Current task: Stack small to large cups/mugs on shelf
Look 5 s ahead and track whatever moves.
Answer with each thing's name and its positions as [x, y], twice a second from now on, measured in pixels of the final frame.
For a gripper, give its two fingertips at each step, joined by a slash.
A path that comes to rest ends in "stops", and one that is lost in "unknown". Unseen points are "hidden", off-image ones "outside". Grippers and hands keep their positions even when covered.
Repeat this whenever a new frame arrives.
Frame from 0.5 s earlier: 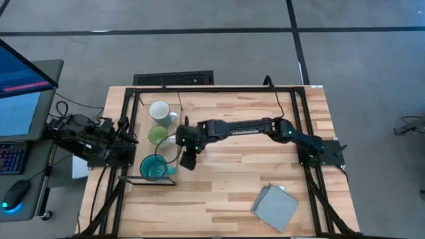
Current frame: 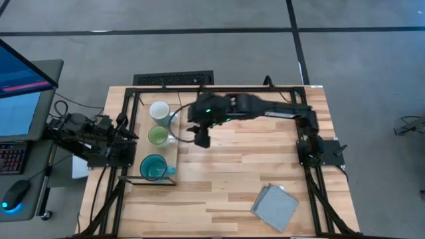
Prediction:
robot's left gripper: [139, 139]/[137, 144] [136, 136]/[134, 140] [135, 135]/[133, 140] [136, 136]/[134, 140] [140, 120]/[141, 124] [151, 120]/[151, 124] [151, 115]/[153, 119] [160, 117]/[161, 121] [159, 115]/[161, 119] [158, 113]/[160, 117] [160, 117]/[162, 120]
robot's right gripper: [187, 131]/[188, 123] [201, 120]/[202, 111] [228, 117]/[228, 107] [242, 118]/[243, 109] [258, 128]/[258, 119] [268, 122]/[269, 114] [267, 117]/[269, 110] [266, 119]/[267, 112] [267, 121]/[267, 115] [278, 120]/[278, 112] [268, 126]/[268, 119]

